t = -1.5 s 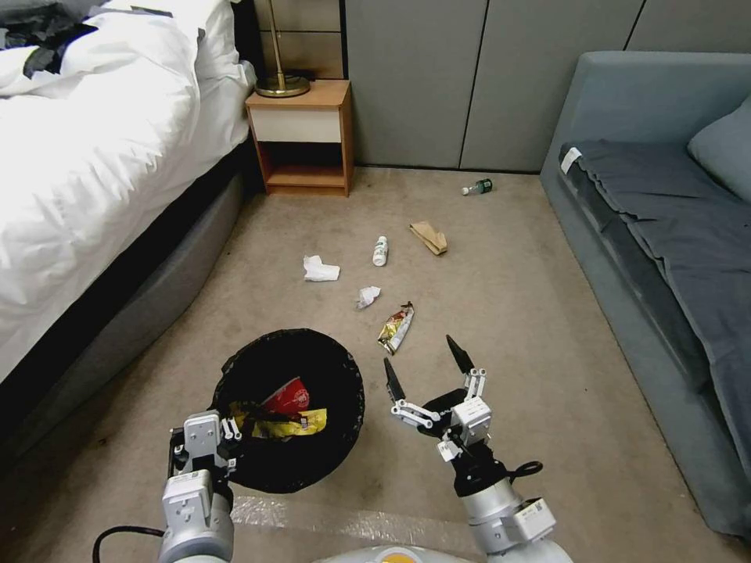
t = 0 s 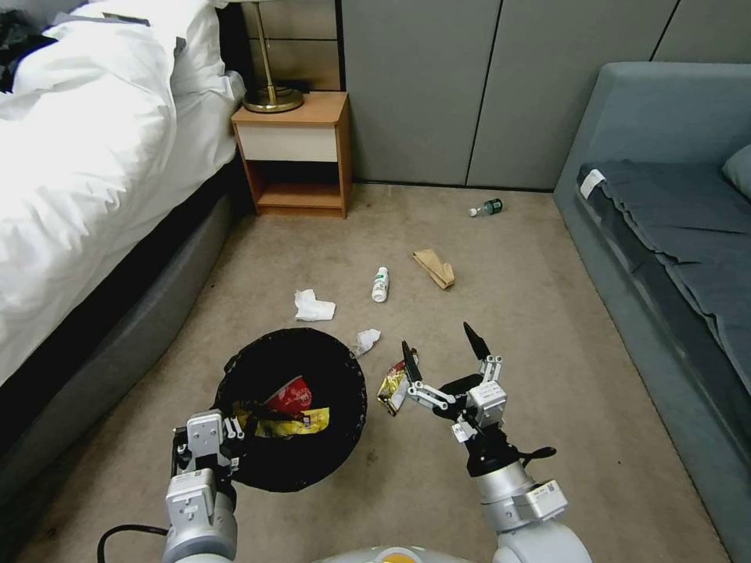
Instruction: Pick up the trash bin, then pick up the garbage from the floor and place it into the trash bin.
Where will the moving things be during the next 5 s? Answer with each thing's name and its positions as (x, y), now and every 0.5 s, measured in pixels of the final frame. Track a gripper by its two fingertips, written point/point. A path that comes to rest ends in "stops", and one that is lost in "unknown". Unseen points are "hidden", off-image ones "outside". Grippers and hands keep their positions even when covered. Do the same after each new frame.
black trash bin: (291, 408) (291, 411) (290, 414) (290, 416) (289, 419) (287, 421) stops
robot's left gripper: (220, 397)/(221, 397) (221, 399)/(223, 399) (216, 402)/(217, 402) (218, 405)/(219, 405) (216, 408)/(218, 407) (215, 411)/(216, 411) stops
robot's right gripper: (464, 327)/(406, 345) (464, 306)/(410, 317) (444, 339)/(403, 340) (438, 367)/(401, 369) (433, 378)/(398, 381) (431, 371)/(397, 376) (422, 361)/(389, 368) (430, 361)/(397, 369) (430, 362)/(400, 369) (417, 363)/(403, 367) (418, 367)/(417, 367)

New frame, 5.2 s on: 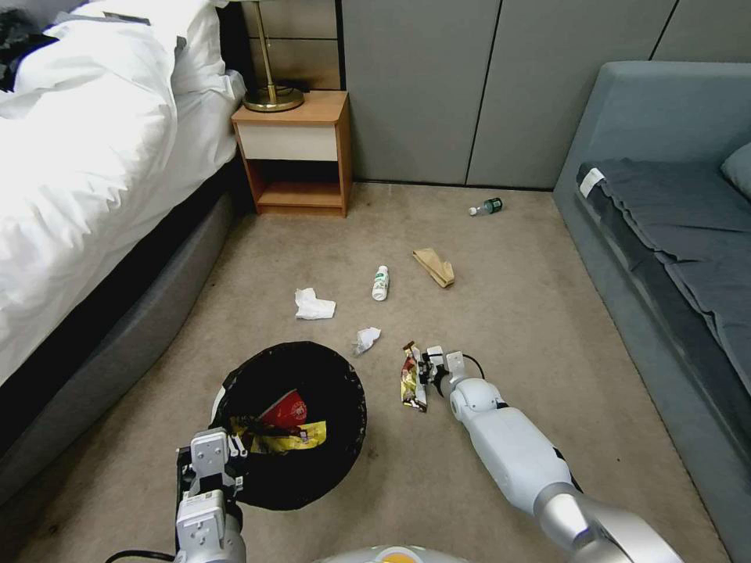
black trash bin: (291, 425) (296, 424) (302, 424) (306, 424) (307, 421) (308, 422) (309, 421) (305, 413) stops
gold and red foil snack wrapper: (413, 378) (395, 318) (368, 290) (319, 377) (311, 408) (307, 407) (304, 406) stops
crumpled white and clear plastic wrapper: (366, 341) (366, 341) (366, 341) (366, 341) (366, 341) (366, 341) (366, 341) (366, 341) (366, 343) (367, 345) (368, 376)
robot's left gripper: (219, 414)/(220, 414) (223, 413)/(224, 413) (233, 412)/(234, 412) (240, 410)/(241, 410) (239, 406)/(241, 406) (241, 405)/(242, 405) (243, 408)/(244, 408) (235, 400)/(237, 400) stops
robot's right gripper: (420, 364)/(420, 364) (421, 338)/(421, 338) (381, 252)/(381, 252) (322, 364)/(322, 364) (319, 386)/(319, 386) (331, 375)/(307, 401) (368, 324)/(319, 367) (514, 325)/(452, 333) (531, 338)/(470, 345) (536, 331)/(474, 337) (541, 325)/(479, 331)

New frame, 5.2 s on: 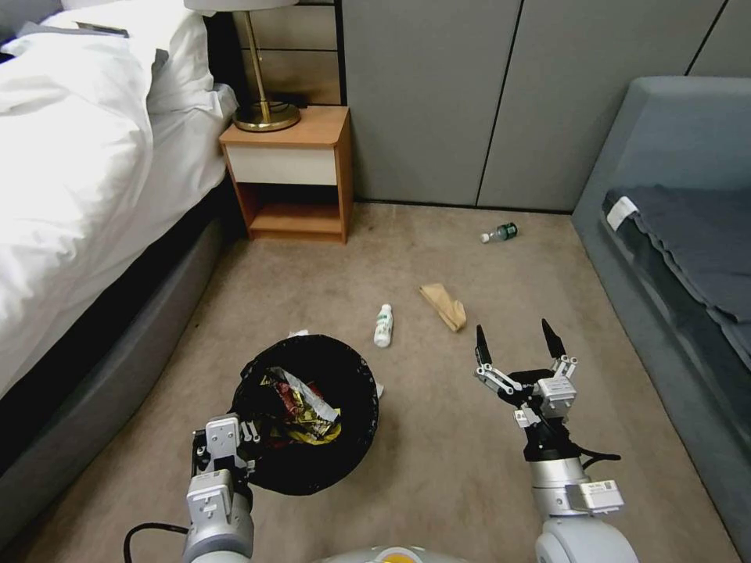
crumpled white and clear plastic wrapper: (368, 395) (365, 457) (365, 473) (365, 482) (365, 482) (365, 482) (384, 480) (399, 481) (412, 483) (425, 484) (427, 484)

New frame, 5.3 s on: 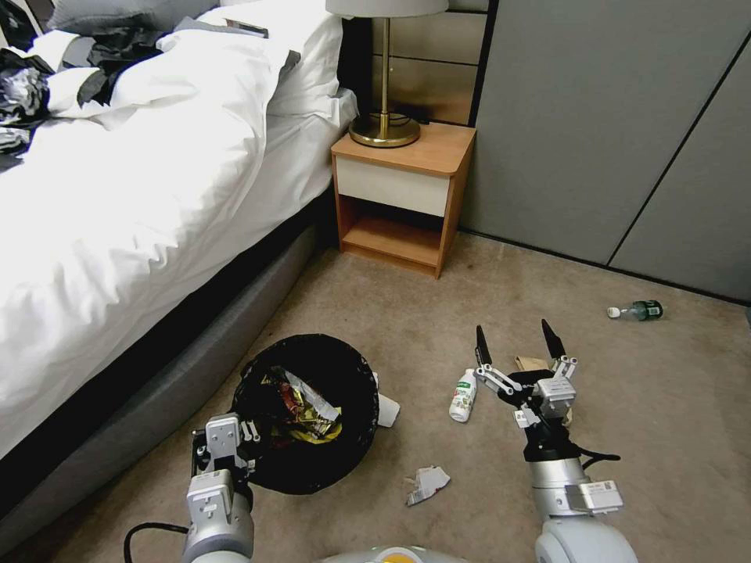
crumpled white and clear plastic wrapper: (427, 484) (427, 484) (427, 484) (427, 484) (427, 484) (427, 484) (427, 484) (427, 484) (422, 478) (413, 467) (412, 464)
robot's right gripper: (542, 323)/(480, 329) (457, 307)/(406, 328) (428, 375)/(393, 411) (436, 408)/(409, 450) (437, 425)/(418, 470) (441, 429)/(424, 472) (430, 441)/(416, 488) (437, 454)/(424, 502) (442, 452)/(429, 496) (430, 458)/(424, 479) (433, 454)/(422, 496)

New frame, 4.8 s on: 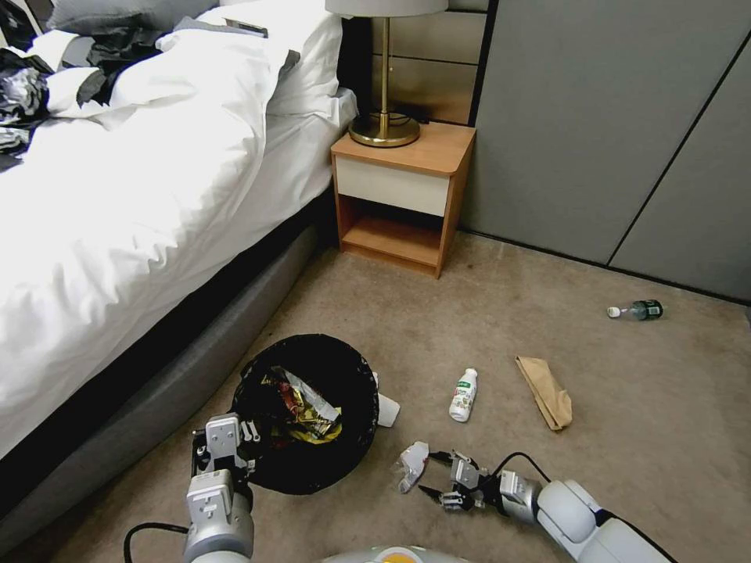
crumpled white and clear plastic wrapper: (412, 464) (412, 464) (412, 464) (412, 464) (412, 464) (412, 464) (412, 465) (414, 469) (404, 472) (406, 470) (399, 429)
robot's right gripper: (431, 456)/(422, 488) (433, 445)/(419, 492) (430, 430)/(411, 463) (426, 436)/(402, 463) (429, 442)/(405, 470) (426, 437)/(402, 464) (421, 442)/(398, 468) (423, 451)/(401, 475) (416, 451)/(406, 462) (413, 453)/(413, 453) (409, 419)/(409, 419)

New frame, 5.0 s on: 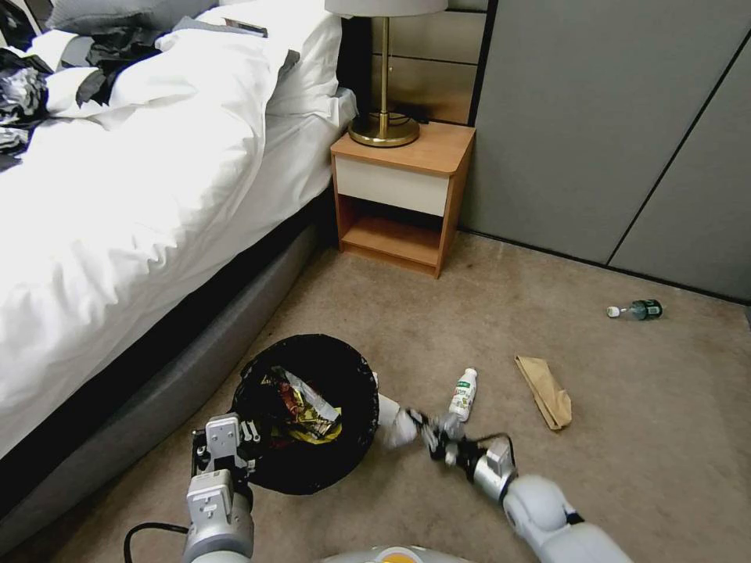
crumpled white and clear plastic wrapper: (399, 429) (376, 396) (354, 363) (333, 376) (318, 406) (329, 431) stops
robot's right gripper: (409, 419)/(409, 419) (424, 281)/(423, 282) (375, 293)/(375, 294) (347, 353)/(346, 353) (326, 379)/(326, 379) (336, 375)/(317, 401) (354, 348)/(318, 398) (404, 285)/(351, 332) (437, 301)/(380, 339) (491, 337)/(433, 358) (505, 332)/(449, 350)

